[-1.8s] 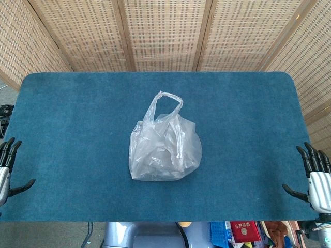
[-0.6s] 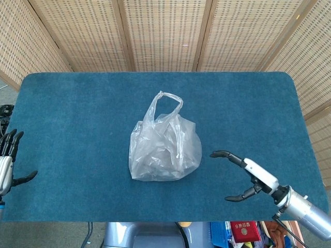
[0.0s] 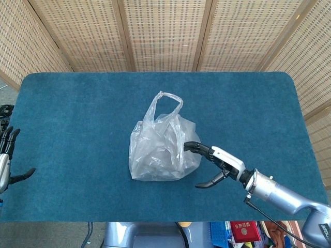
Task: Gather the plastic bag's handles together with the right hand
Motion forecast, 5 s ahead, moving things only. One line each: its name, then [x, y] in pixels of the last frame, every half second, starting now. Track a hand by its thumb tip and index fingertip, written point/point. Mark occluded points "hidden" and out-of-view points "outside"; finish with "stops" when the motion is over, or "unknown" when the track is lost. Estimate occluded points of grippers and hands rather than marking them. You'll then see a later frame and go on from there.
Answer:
left robot hand: [35, 168]/[20, 129] [34, 168]/[19, 129] [33, 167]/[17, 128] [33, 167]/[16, 128] [31, 167]/[14, 128] [31, 167]/[14, 128] [32, 167]/[15, 127] [33, 164]/[17, 124] [36, 156]/[23, 118] [53, 138]/[47, 101] [84, 123]/[84, 90]
right robot hand: [196, 187]/[184, 149] [175, 177]/[168, 153] [167, 162]/[153, 147] [169, 156]/[149, 146] [156, 166]/[147, 155] [150, 165]/[148, 156] [144, 159]/[144, 152] [147, 152]/[145, 152] [156, 148]/[154, 153] [179, 149]/[180, 154] [207, 156]/[205, 160]

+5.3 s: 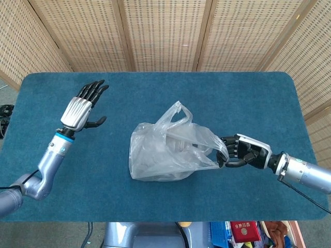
left robot hand: [106, 117]/[109, 86] [128, 113]/[137, 84] [142, 112]/[158, 93] [158, 119]/[177, 109] [169, 129]/[190, 120] [173, 130]/[191, 119] [154, 124]/[169, 111] [138, 136]/[152, 122] [132, 153]/[147, 138] [126, 158]/[140, 151] [120, 146]/[134, 136]
right robot hand: [226, 165]/[221, 166] [226, 168]/[221, 169] [222, 170]/[218, 171] [221, 173]/[218, 174] [220, 175]/[217, 175] [219, 175]/[217, 174] [219, 175]/[217, 174] [212, 174]/[211, 172] [209, 175]/[208, 172] stops

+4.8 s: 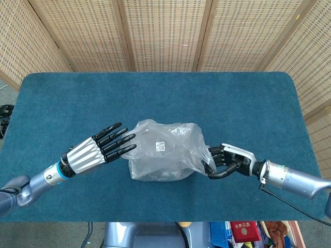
left robot hand: [122, 154]/[137, 146] [118, 134]/[131, 120] [149, 134]/[167, 117] [168, 130]/[180, 104] [171, 121]/[179, 89] [162, 117]/[172, 88] [155, 116]/[167, 89] [156, 113]/[167, 86] [158, 115]/[169, 88] [163, 117]/[175, 90] [168, 116]/[180, 86]
right robot hand: [208, 176]/[207, 173] [209, 175]/[208, 172] [208, 174]/[207, 172] [208, 174]/[207, 172] [208, 171]/[206, 168] [198, 153]/[194, 153] [185, 147]/[177, 144] [174, 156]/[164, 141] [171, 157]/[162, 140] [168, 155]/[159, 139] [168, 148]/[159, 134]

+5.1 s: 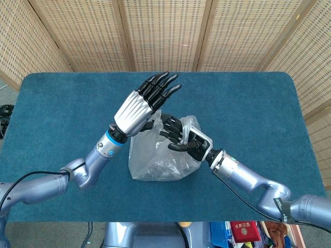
left robot hand: [169, 116]/[181, 85] [168, 112]/[179, 82] [168, 111]/[178, 79] [168, 109]/[178, 76] [170, 109]/[180, 76] [171, 108]/[181, 76] [171, 107]/[180, 74] [168, 112]/[177, 71] [161, 109]/[171, 67] [163, 108]/[173, 67] [169, 109]/[182, 68]
right robot hand: [168, 146]/[160, 133] [168, 148]/[157, 135] [167, 147]/[154, 136] [164, 150]/[154, 138] [161, 150]/[154, 141] [157, 146]/[154, 139] [155, 143]/[152, 137] [153, 145]/[148, 138] [153, 144]/[142, 135] [149, 148]/[133, 134] [147, 150]/[132, 137]

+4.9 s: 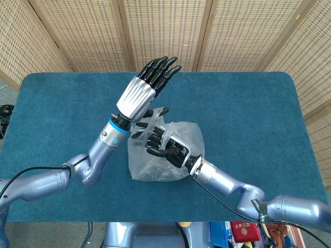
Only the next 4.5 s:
left robot hand: [169, 109]/[181, 67] [171, 110]/[184, 69] [168, 111]/[180, 69] [158, 113]/[170, 70] [149, 111]/[158, 66] [124, 104]/[126, 56] [98, 101]/[94, 54] [75, 107]/[66, 63] [46, 124]/[29, 83] [29, 145]/[4, 105]
right robot hand: [147, 150]/[132, 137] [145, 149]/[131, 138] [146, 146]/[132, 134] [149, 144]/[135, 133] [151, 142]/[137, 131] [153, 137]/[140, 131] [153, 132]/[141, 130] [151, 131]/[139, 130] [147, 131]/[151, 139] [147, 126]/[163, 141]

